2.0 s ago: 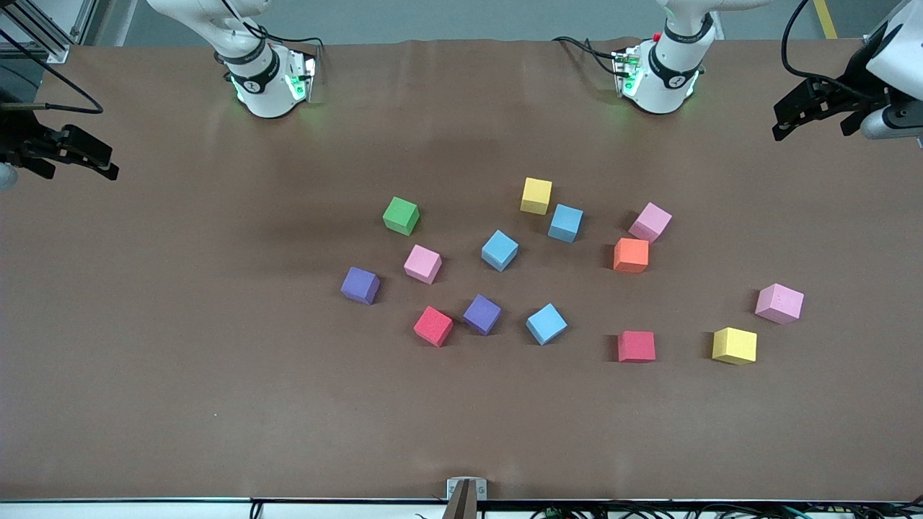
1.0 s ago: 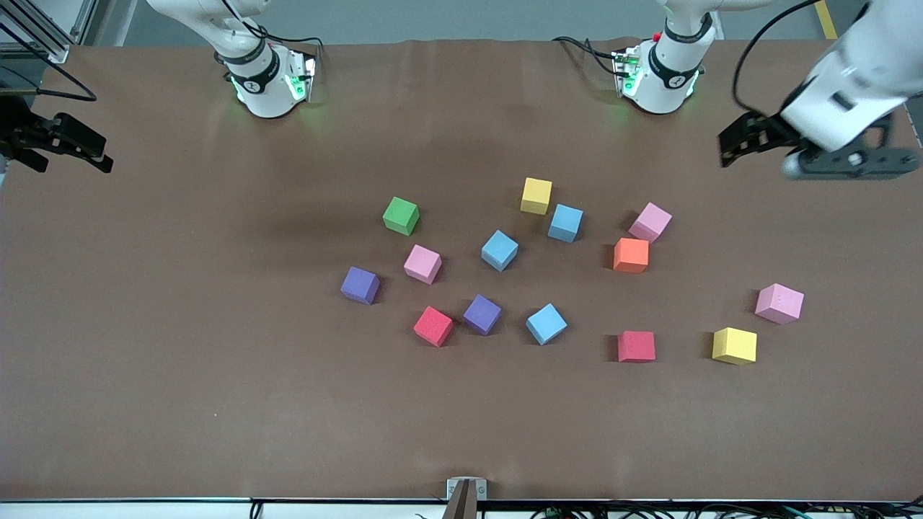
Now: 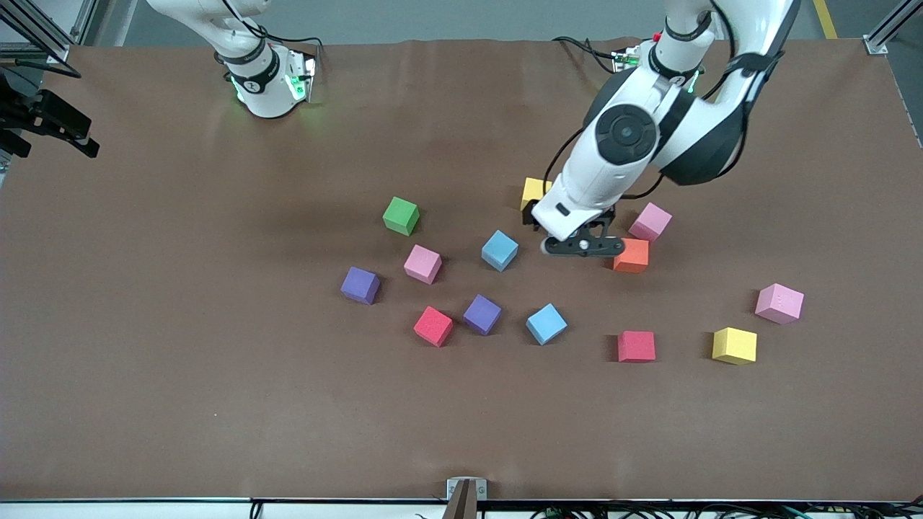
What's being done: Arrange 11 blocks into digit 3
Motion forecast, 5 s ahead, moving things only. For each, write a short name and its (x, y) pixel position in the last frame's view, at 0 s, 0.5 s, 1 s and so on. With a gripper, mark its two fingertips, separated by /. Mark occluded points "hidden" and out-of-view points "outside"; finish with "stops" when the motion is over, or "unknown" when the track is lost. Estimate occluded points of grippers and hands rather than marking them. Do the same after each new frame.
light blue cube: (499, 249) (499, 249) (499, 249) (499, 249) (499, 253) (498, 253) (496, 244) (488, 212) (482, 196) (478, 192) (472, 186)
robot's left gripper: (535, 227)/(580, 228) (500, 239)/(540, 246) (484, 226)/(520, 240) (483, 231)/(516, 248) (482, 237)/(513, 254) (482, 240)/(511, 256) (492, 241)/(513, 248) (464, 201)/(485, 200) (468, 196)/(488, 193) (468, 192)/(488, 191) (460, 184)/(480, 184)
robot's right gripper: (31, 153)/(95, 153) (60, 188)/(118, 189) (112, 204)/(164, 215) (216, 233)/(263, 249) (265, 256)/(308, 274) (287, 259)/(328, 276) (289, 260)/(329, 278) (293, 253)/(333, 270) (281, 252)/(320, 270) (283, 250)/(322, 268) (289, 249)/(327, 266)

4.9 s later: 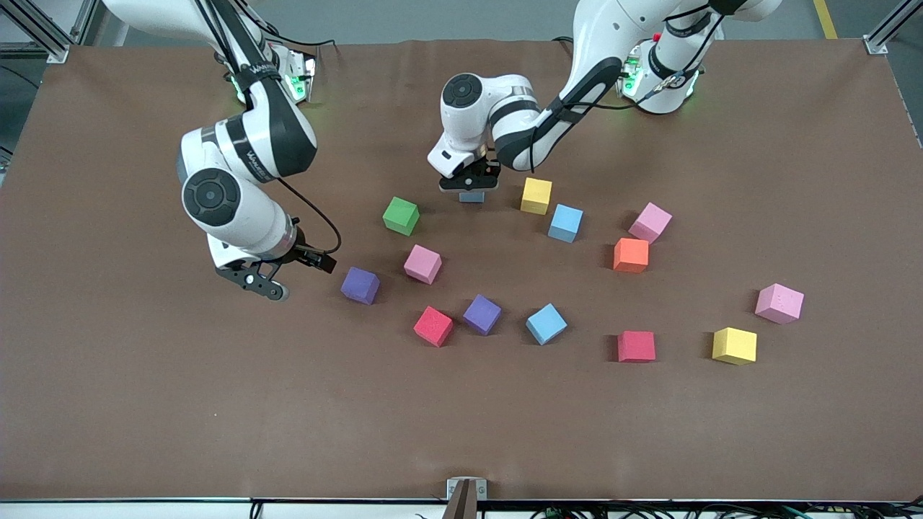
green cube: (401, 216) (401, 216) (401, 216) (401, 216) (401, 216) (401, 216) (401, 216) (400, 216) (399, 213) (409, 201) (418, 194)
robot's left gripper: (461, 185)/(481, 184) (460, 185)/(480, 184) (460, 186)/(480, 185) (455, 191)/(490, 188) (459, 189)/(496, 185) (506, 212)/(544, 203) (521, 210)/(556, 210) (518, 196)/(551, 202) (518, 193)/(549, 200) stops
robot's right gripper: (287, 249)/(325, 266) (298, 250)/(336, 266) (337, 239)/(373, 253) (366, 221)/(399, 235) (368, 213)/(402, 226) (375, 210)/(408, 222) (380, 207)/(413, 217) (385, 210)/(411, 220) (389, 207)/(404, 221) (407, 190)/(413, 209) (417, 183)/(418, 203)

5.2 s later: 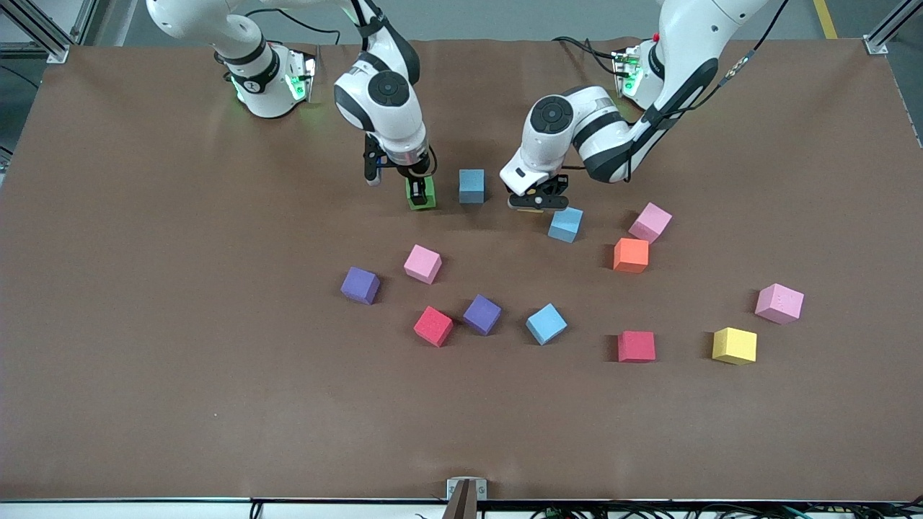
green cube: (421, 193) (431, 188) (437, 190) (440, 188) (442, 188) stops
yellow cube: (532, 196) (524, 203) (513, 198) (509, 195) (507, 190) (503, 185) stops
robot's left gripper: (520, 195)/(543, 196) (517, 206)/(536, 199) (511, 203)/(522, 187) (513, 202)/(514, 183) (511, 197)/(510, 178) (506, 192)/(506, 173) stops
robot's right gripper: (421, 182)/(422, 202) (432, 178)/(433, 197) (438, 181)/(439, 201) (441, 177)/(442, 196) (444, 179)/(445, 198) (445, 179)/(446, 199) (448, 178)/(449, 197) (448, 177)/(449, 197) (446, 171)/(448, 202) (444, 171)/(446, 201) (439, 166)/(441, 198)

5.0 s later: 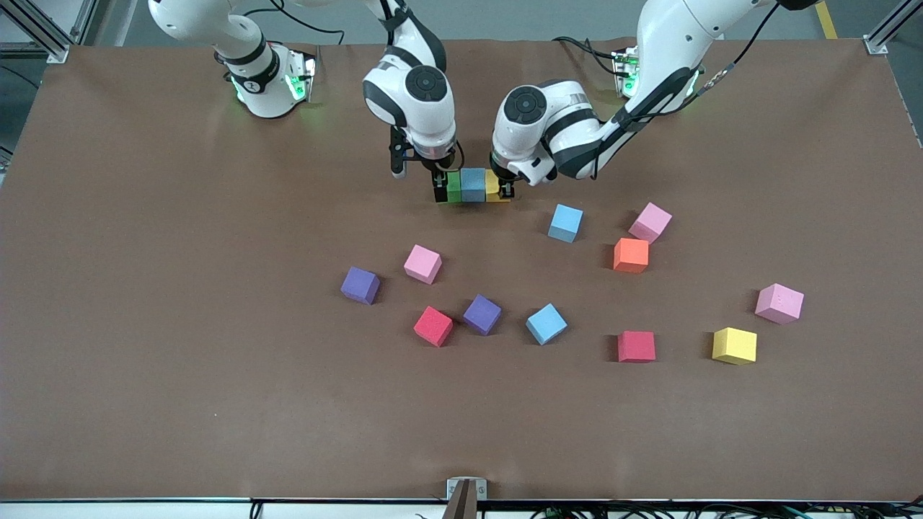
pink cube: (423, 264) (423, 264) (423, 264) (423, 264) (423, 264) (423, 264) (423, 264) (423, 264) (422, 262) (432, 252) (437, 239)
robot's left gripper: (502, 192)/(501, 173) (500, 193)/(499, 174) (498, 195)/(497, 173) (494, 200)/(493, 168) (493, 194)/(493, 162) (495, 190)/(497, 157) (502, 214)/(507, 178) (540, 259)/(552, 221) (572, 289)/(592, 251) (579, 317)/(605, 284) (562, 331)/(591, 303)
robot's right gripper: (439, 166)/(441, 198) (428, 173)/(431, 208) (400, 197)/(413, 233) (366, 222)/(393, 249) (344, 248)/(380, 263) (374, 249)/(409, 263) (411, 246)/(444, 260) (406, 250)/(439, 264) (407, 258)/(428, 267) (419, 252)/(442, 254) (427, 234)/(450, 234)

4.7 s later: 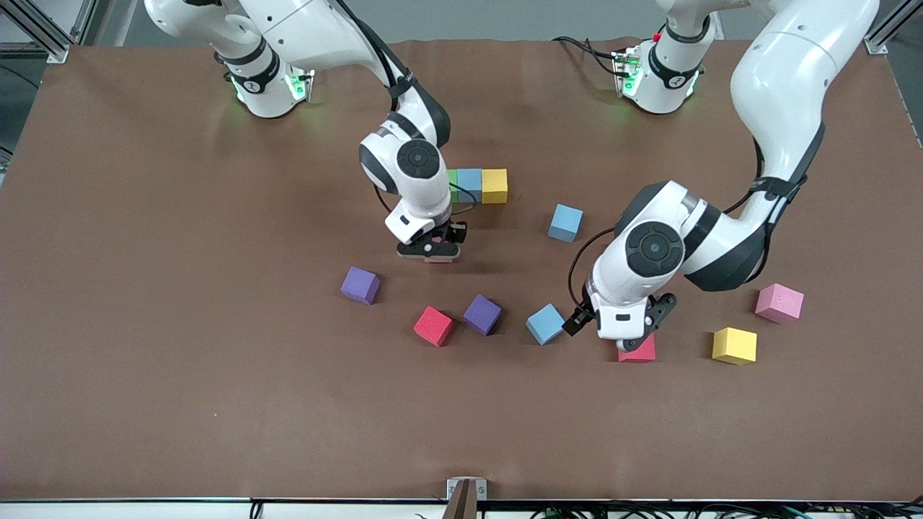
pink cube: (438, 247) (436, 233) (439, 226) (442, 222) (444, 220) (443, 218) (444, 215) stops
light blue cube: (545, 324) (545, 324) (545, 324) (545, 324) (545, 324) (545, 324) (548, 323) (555, 323) (567, 317) (573, 313) (575, 312)
robot's left gripper: (573, 323)/(601, 293) (554, 334)/(582, 307) (552, 334)/(579, 308) (541, 330)/(568, 305) (537, 334)/(564, 309) (534, 335)/(561, 311) (544, 335)/(563, 318) (551, 341)/(569, 323) (572, 332)/(588, 311) stops
robot's right gripper: (427, 245)/(450, 245) (424, 232)/(446, 231) (427, 224)/(450, 223) (430, 222)/(452, 221) (432, 219)/(454, 218) (431, 217)/(453, 217) (433, 214)/(455, 214) stops

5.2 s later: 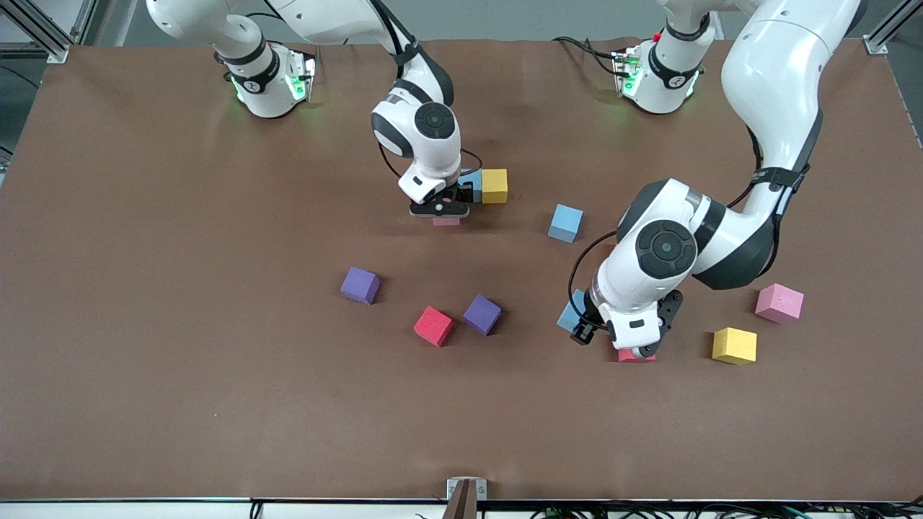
light blue cube: (575, 313) (575, 313) (569, 307) (560, 301) (553, 298) (551, 295) (550, 293) (551, 295) stops
purple cube: (361, 285) (361, 285) (361, 285) (361, 285) (361, 285) (361, 285) (368, 284) (396, 269) (427, 251) (441, 239) (446, 235)
robot's left gripper: (579, 332)/(593, 308) (579, 331)/(593, 307) (574, 327)/(585, 301) (564, 320)/(574, 294) (560, 316)/(568, 290) (557, 312)/(564, 286) (556, 308)/(561, 282) (560, 312)/(560, 285) stops
robot's right gripper: (427, 206)/(459, 206) (427, 206)/(463, 206) (415, 218)/(453, 221) (345, 265)/(381, 278) (332, 281)/(368, 293) (339, 287)/(374, 298) (348, 289)/(370, 296) (386, 274)/(408, 275) (416, 260)/(439, 259) (429, 246)/(451, 244) (431, 244)/(453, 242)

